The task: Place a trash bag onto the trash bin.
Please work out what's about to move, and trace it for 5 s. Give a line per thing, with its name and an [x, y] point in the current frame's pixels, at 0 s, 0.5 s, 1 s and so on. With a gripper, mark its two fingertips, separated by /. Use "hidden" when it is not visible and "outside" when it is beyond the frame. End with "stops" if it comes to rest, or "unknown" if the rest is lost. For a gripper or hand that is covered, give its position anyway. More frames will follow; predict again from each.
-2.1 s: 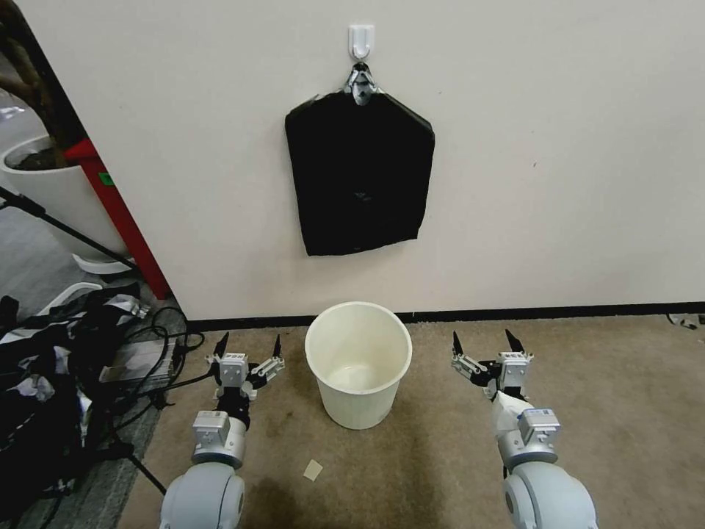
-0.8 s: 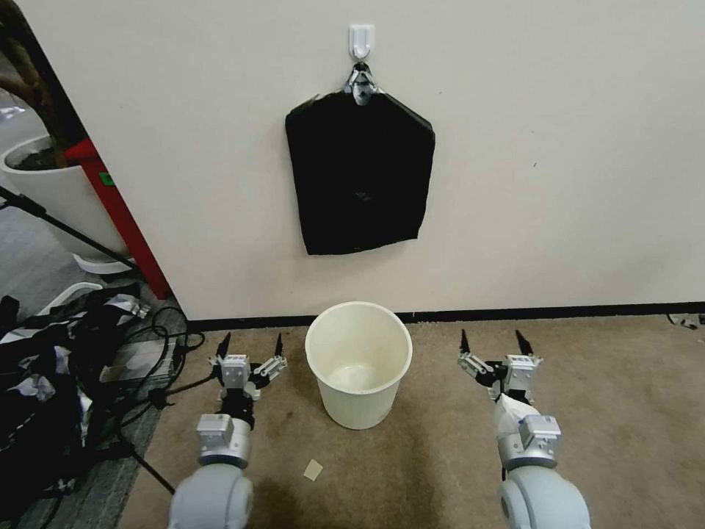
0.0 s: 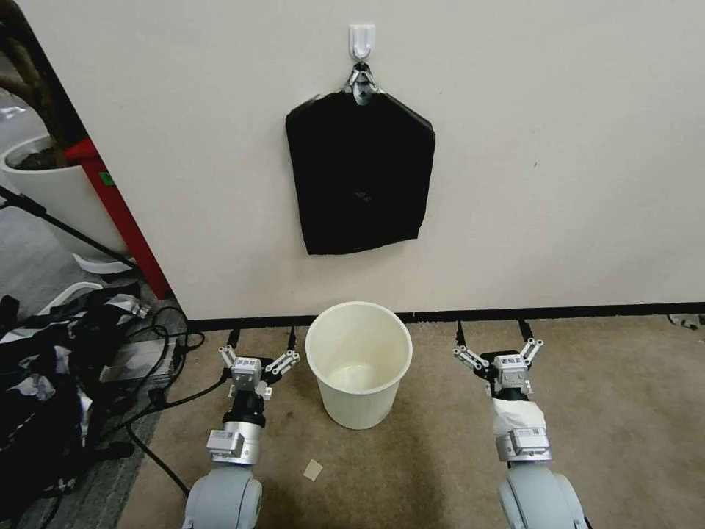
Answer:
left gripper: [237, 325]/[293, 325] [237, 324]/[289, 319] [220, 334]/[273, 330] [209, 338]/[264, 333] [204, 337]/[259, 332] stops
right gripper: [459, 320]/[520, 317] [442, 302]/[495, 299] [359, 196]/[398, 206] [328, 120]/[376, 134] [327, 96]/[375, 115] [329, 76]/[379, 100] [339, 70]/[376, 91] [351, 68]/[371, 84] [353, 66]/[369, 79] [361, 72]/[365, 73] [366, 107]/[370, 108]

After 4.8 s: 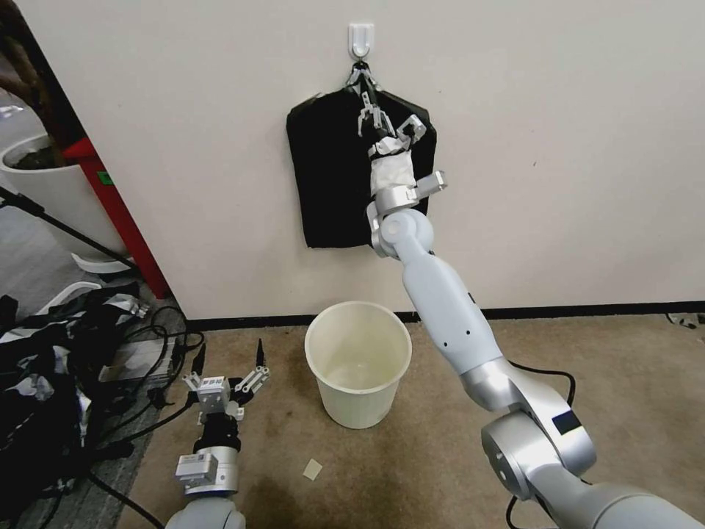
left gripper: [205, 342]/[260, 337] [198, 339]/[252, 333] [201, 333]/[253, 324] [249, 231]/[298, 254] [290, 172]/[333, 213] [325, 158]/[372, 202] [333, 155]/[374, 202] [337, 158]/[368, 200] [344, 167]/[364, 195] [351, 176]/[361, 189] [356, 181]/[360, 184]
right gripper: [362, 73]/[366, 74] [371, 158]/[376, 159] [371, 241]/[376, 240] [380, 210]/[385, 210] [381, 205]/[386, 205] [378, 216]/[383, 216] [374, 220]/[378, 220] [372, 215]/[383, 207] [373, 199]/[401, 171] [375, 184]/[419, 135] [378, 178]/[427, 117]

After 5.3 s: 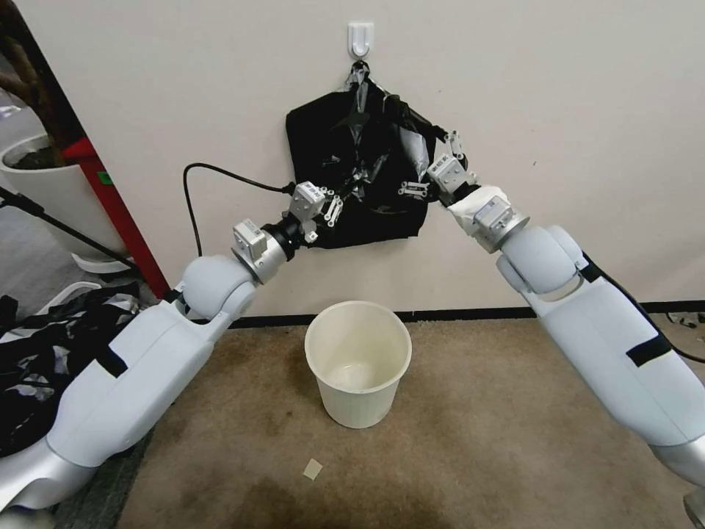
black trash bag: [369, 164] [369, 164] [369, 164] [369, 164] [370, 169] [372, 174] [370, 203] [365, 248] [361, 293] [365, 321] [371, 335]
left gripper: [357, 180]/[360, 183] [355, 181]/[359, 184] [355, 182]/[358, 185] [353, 182]/[356, 185] [344, 193]/[347, 196] [333, 208]/[337, 210] [328, 233]/[332, 235] [329, 265]/[332, 268] [329, 297]/[331, 300] [336, 330]/[338, 333] [340, 359]/[342, 362]
right gripper: [381, 183]/[423, 121] [411, 156]/[419, 146] [421, 159]/[424, 155] [404, 170]/[423, 145] [412, 188]/[428, 168] [428, 207]/[435, 201] [426, 234]/[429, 233] [412, 266]/[414, 264] [398, 298]/[399, 295] [398, 325]/[399, 322] [408, 347]/[410, 343]

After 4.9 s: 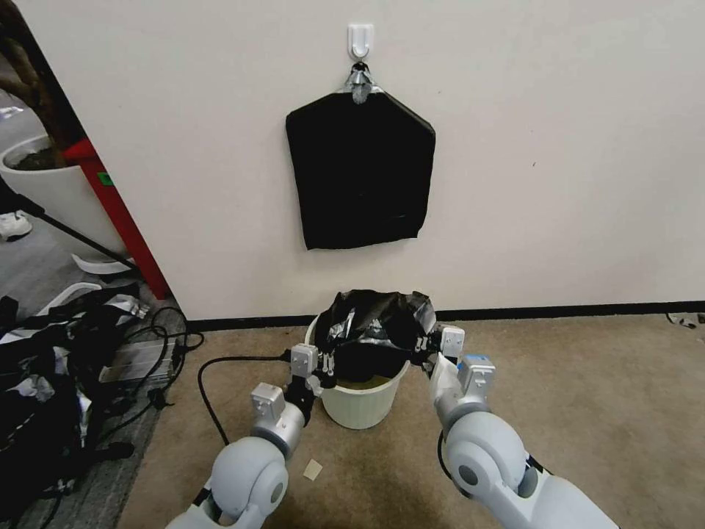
black trash bag: [372, 334] [366, 338] [366, 345] [366, 352] [365, 361] [366, 369] [368, 377] stops
left gripper: [345, 357]/[347, 360] [319, 365]/[324, 367] [307, 379]/[312, 381] [297, 391]/[301, 393] [296, 393]/[301, 394] [302, 397]/[306, 398] [307, 401]/[312, 402] [303, 397]/[308, 398] [286, 390]/[309, 397] [255, 365]/[310, 375] [216, 328]/[280, 324]
right gripper: [407, 345]/[408, 342] [414, 353]/[418, 350] [418, 362]/[421, 360] [420, 370]/[423, 367] [415, 372]/[419, 370] [416, 376]/[419, 374] [416, 380]/[420, 378] [417, 378]/[421, 376] [413, 385]/[434, 372] [382, 361]/[424, 339] [354, 307]/[390, 301]

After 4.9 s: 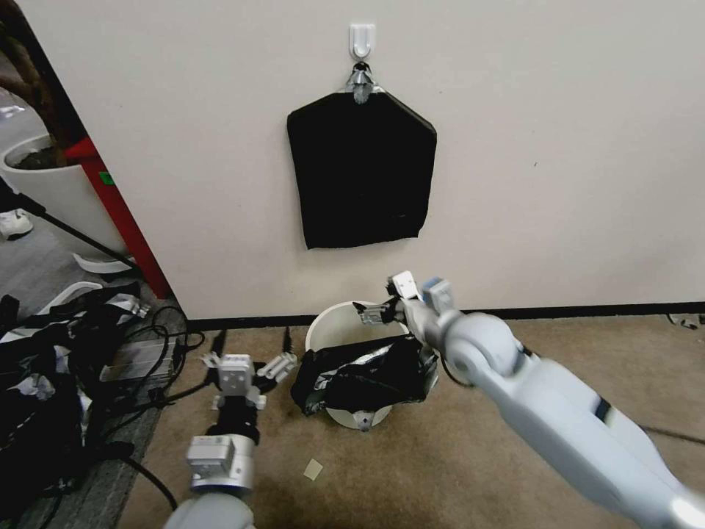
black trash bag: [365, 376] [364, 376] [354, 373] [327, 351] [344, 346] [351, 334] stops
white trash bin: [358, 364] [358, 364] [354, 362] [353, 353] [372, 355] stops
left gripper: [225, 328]/[287, 325] [193, 328]/[259, 322] [201, 332]/[263, 324] [199, 332]/[261, 324] [197, 333]/[258, 326] [188, 334]/[248, 327] [212, 325]/[258, 316] [245, 314]/[275, 301] [282, 310]/[301, 301] [326, 318]/[342, 324] [341, 322]/[352, 332]
right gripper: [352, 303]/[390, 298] [359, 320]/[389, 310] [373, 323]/[386, 316] [394, 335]/[398, 332] [412, 353]/[416, 350] [393, 317]/[417, 316] [380, 314]/[402, 312] [370, 323]/[383, 319] [365, 330]/[372, 325] stops

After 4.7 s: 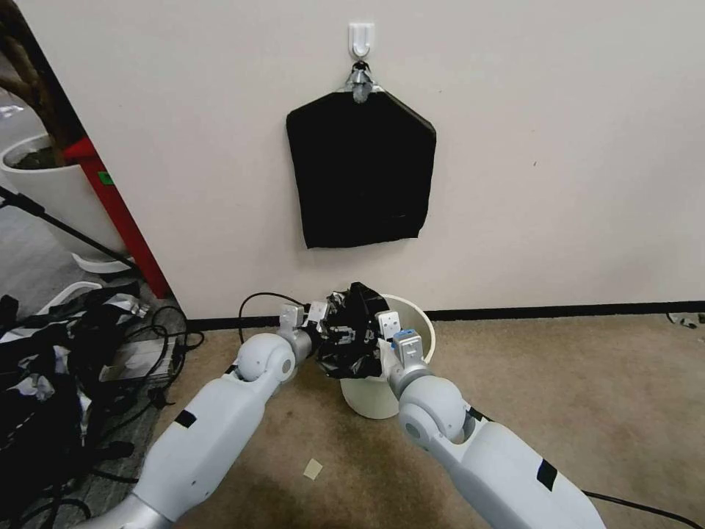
black trash bag: [354, 331] [351, 331] [348, 332] [347, 332] [346, 332] [343, 321] [339, 303] [350, 311] [354, 313] [357, 315] [365, 315]
white trash bin: [380, 355] [372, 356] [363, 357] [353, 350] [343, 341] [338, 326] [335, 308] [345, 314] [350, 314] [356, 314] [364, 314]
left gripper: [344, 321]/[358, 333] [339, 324]/[348, 332] [335, 327]/[339, 331] [321, 322]/[324, 325] [306, 315]/[308, 318] [297, 305]/[299, 309] [293, 294]/[295, 298] [303, 300]/[305, 303] [306, 300]/[308, 303] [309, 300]/[312, 303] [315, 307]/[317, 311]
right gripper: [366, 334]/[370, 331] [370, 326]/[375, 324] [375, 319]/[379, 317] [381, 342]/[385, 340] [387, 373]/[391, 370] [379, 376]/[397, 364] [361, 360]/[402, 333] [349, 359]/[394, 326] [339, 370]/[366, 350] [328, 381]/[338, 373] [365, 376]/[371, 372]

